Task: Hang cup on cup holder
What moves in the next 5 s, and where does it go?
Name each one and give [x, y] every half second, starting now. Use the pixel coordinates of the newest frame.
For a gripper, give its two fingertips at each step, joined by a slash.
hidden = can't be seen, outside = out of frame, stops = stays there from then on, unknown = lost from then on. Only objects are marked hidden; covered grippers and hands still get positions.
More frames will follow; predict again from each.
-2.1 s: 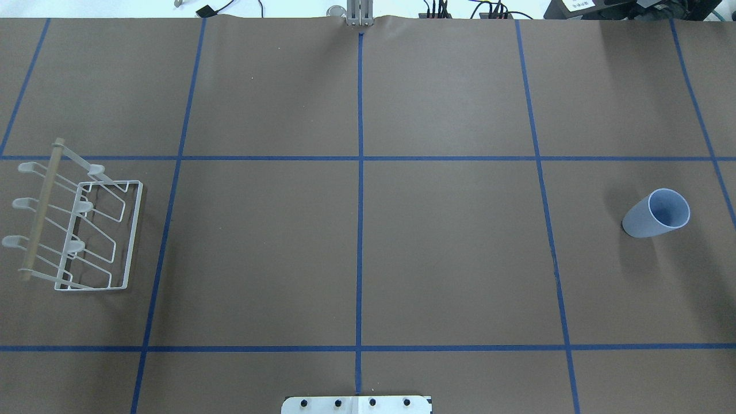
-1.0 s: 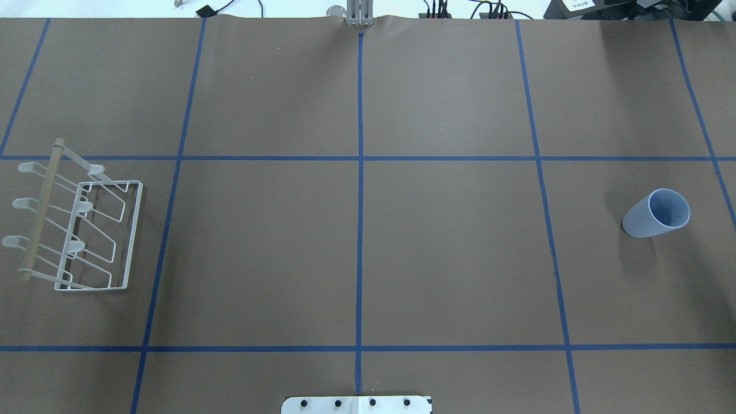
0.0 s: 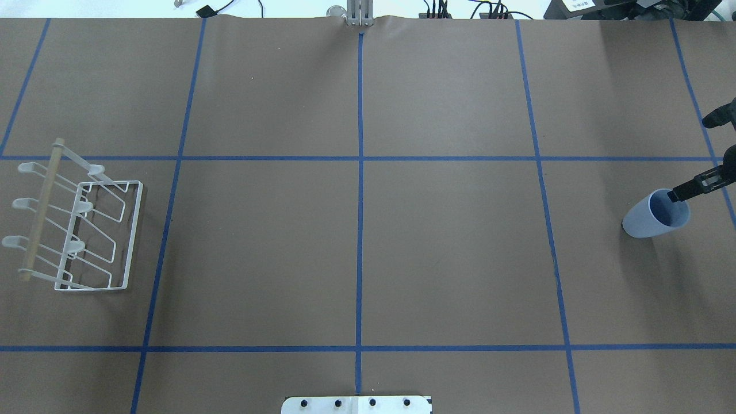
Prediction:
light blue cup: [655, 214] [652, 206] [648, 198] [622, 167] [584, 134] [541, 113] [496, 128] [414, 168] [343, 179] [316, 180] [302, 188]
robot's left gripper: outside outside outside outside outside outside/[4, 70] [99, 85]/[112, 58] [167, 131]/[176, 85] [228, 171]/[235, 119] [251, 194]/[258, 143] [256, 210]/[264, 160]
robot's right gripper: [669, 197]/[702, 182] [670, 204]/[681, 199] [670, 198]/[671, 197] [645, 158]/[646, 158] [599, 117]/[600, 117] [572, 112]/[573, 112] [530, 125]/[530, 126] [447, 174]/[447, 174] [377, 187]/[377, 187] [353, 186]/[353, 186] [341, 196]/[341, 197]

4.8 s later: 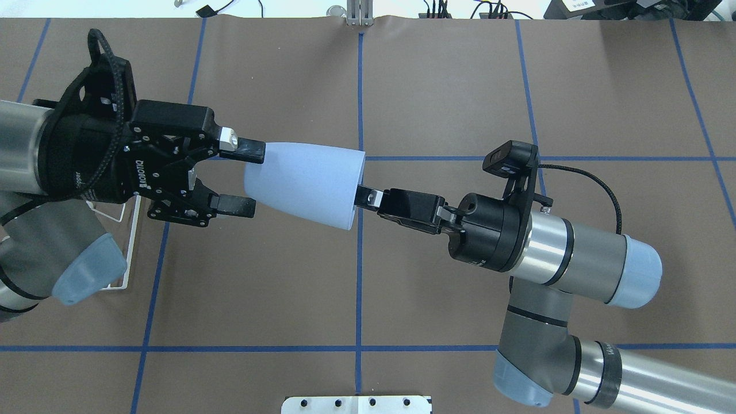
light blue cup: [306, 183] [295, 198] [292, 205] [291, 201] [280, 183] [270, 164] [237, 136] [202, 114] [167, 93] [132, 107] [98, 120]
robot's left gripper: [254, 204]/[262, 154] [257, 215]/[264, 165] [260, 217]/[266, 171] [264, 214]/[268, 178] [264, 205]/[266, 168] [251, 180]/[253, 144] [205, 138]/[216, 104] [163, 99]/[183, 72] [131, 86]/[160, 69] [71, 88]/[112, 86] [25, 101]/[72, 109]
robot's right gripper: [345, 192]/[345, 192] [335, 207]/[335, 207] [330, 213]/[331, 214] [332, 214]/[333, 216] [379, 204]/[375, 210] [438, 167]/[445, 177] [499, 120]/[522, 137] [594, 115]/[626, 124] [681, 134]/[722, 131] outside outside

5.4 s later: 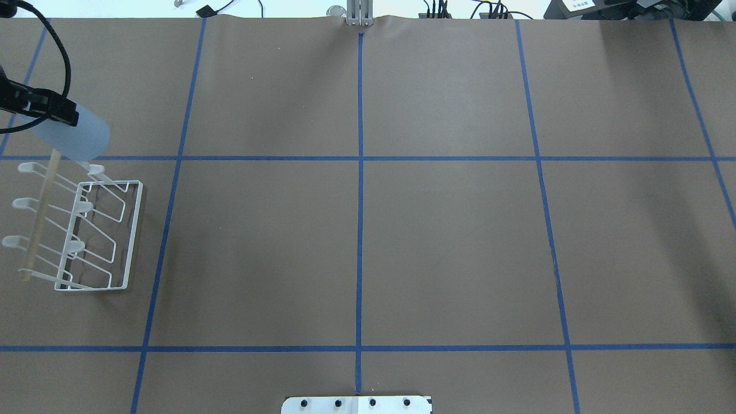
light blue cup: [72, 130] [75, 132] [78, 136] [87, 145] [95, 154] [101, 166] [107, 180] [108, 182] [111, 183] stops
robot's left gripper: [24, 107]/[70, 116] [31, 110]/[74, 119] [35, 117]/[78, 126] [42, 128]/[84, 137] [60, 134]/[99, 143] [68, 149]/[106, 158] [76, 162]/[112, 171] [72, 160]/[114, 170] [60, 149]/[110, 163] outside/[21, 130] outside

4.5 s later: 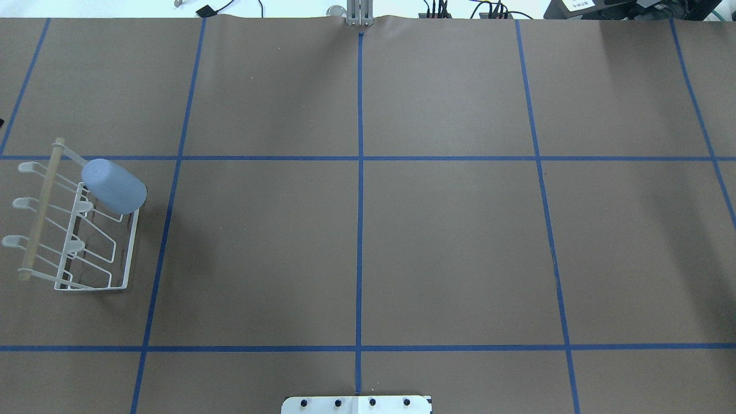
robot's left gripper: outside/[12, 127] outside outside outside outside outside outside stops

